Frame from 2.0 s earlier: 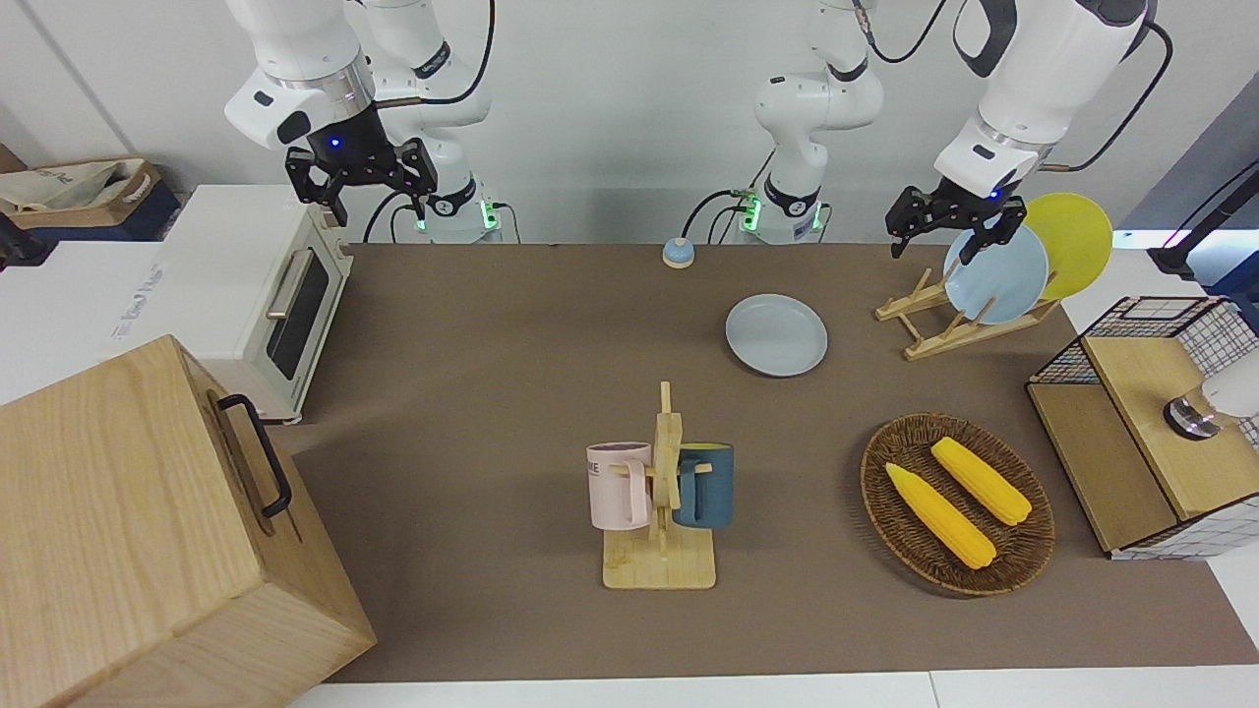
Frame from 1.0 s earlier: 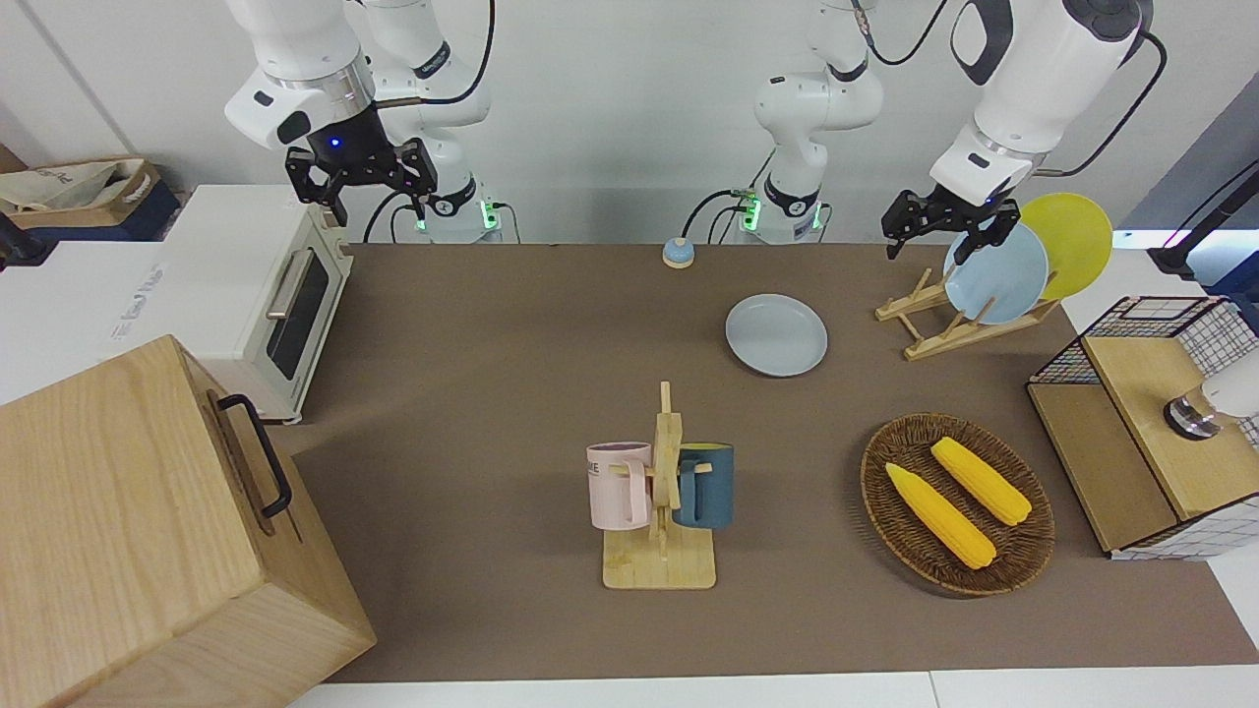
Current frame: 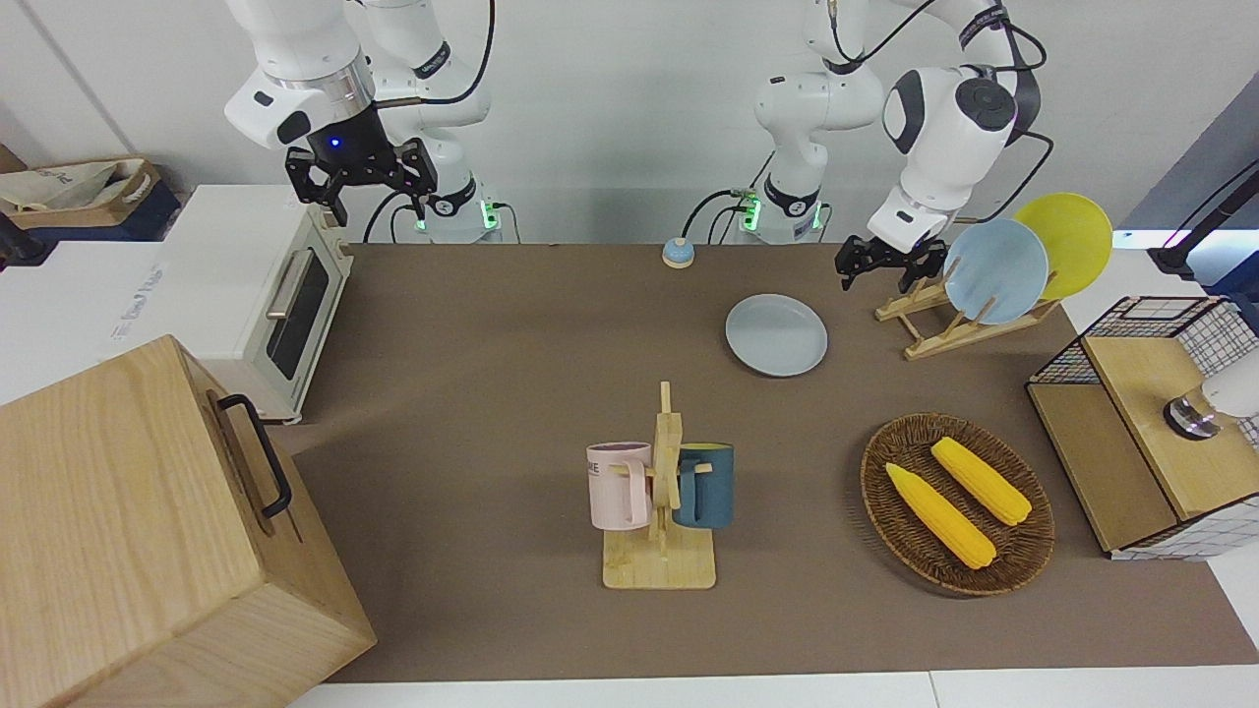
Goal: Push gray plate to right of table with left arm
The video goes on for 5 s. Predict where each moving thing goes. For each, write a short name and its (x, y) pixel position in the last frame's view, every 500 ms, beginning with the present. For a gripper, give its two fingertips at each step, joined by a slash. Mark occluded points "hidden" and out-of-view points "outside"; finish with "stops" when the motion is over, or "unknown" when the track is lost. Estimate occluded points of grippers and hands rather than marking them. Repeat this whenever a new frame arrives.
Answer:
gray plate: (775, 334) (775, 334) (775, 334) (775, 334) (775, 334) (758, 335) (742, 336) (645, 344) (578, 344) (540, 352) (511, 354)
robot's left gripper: (838, 291)/(889, 293) (816, 309)/(863, 311) (804, 316)/(850, 319) (803, 326)/(842, 328) (819, 330)/(822, 331) (817, 331)/(819, 331) (776, 337)/(778, 337) (695, 339)/(696, 339) (623, 337)/(624, 337) (579, 343)/(581, 342) (553, 343)/(559, 342)

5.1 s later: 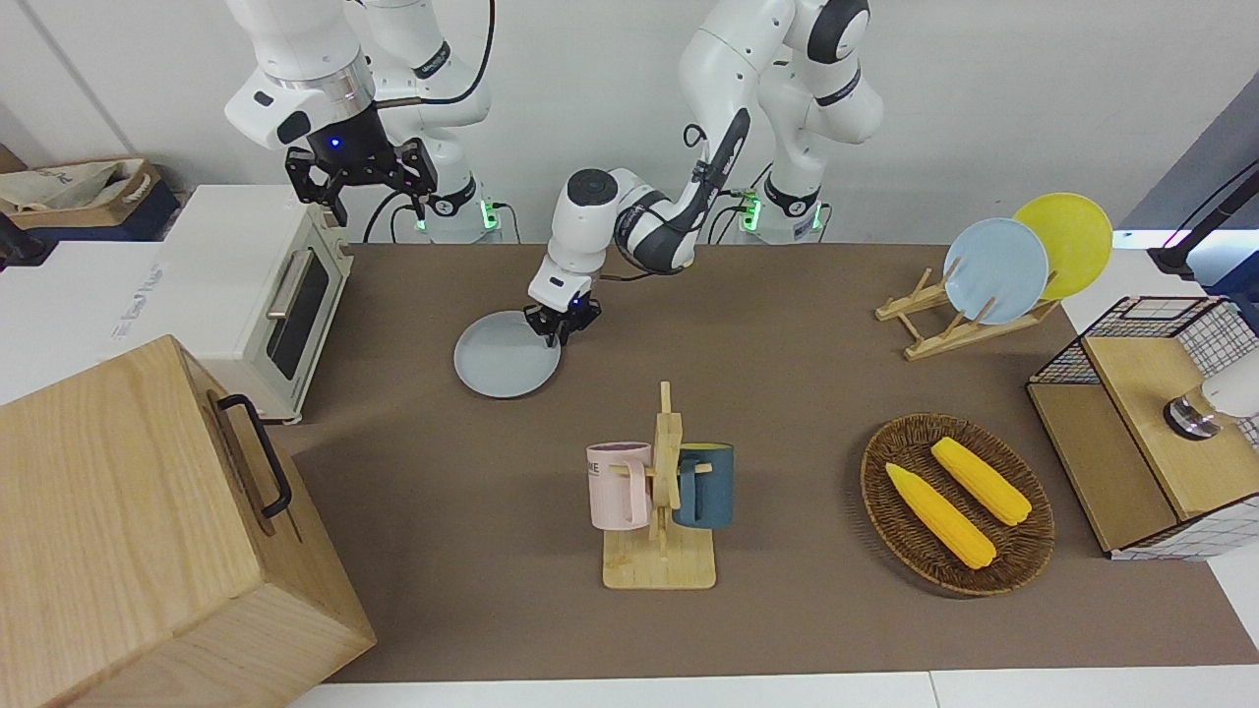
robot's left gripper: (550, 344)/(561, 342) (547, 348)/(592, 340) (608, 342)/(656, 332) (685, 331)/(735, 323) (761, 301)/(815, 297) (790, 291)/(847, 288) (800, 263)/(862, 263) (796, 255)/(860, 255) stops

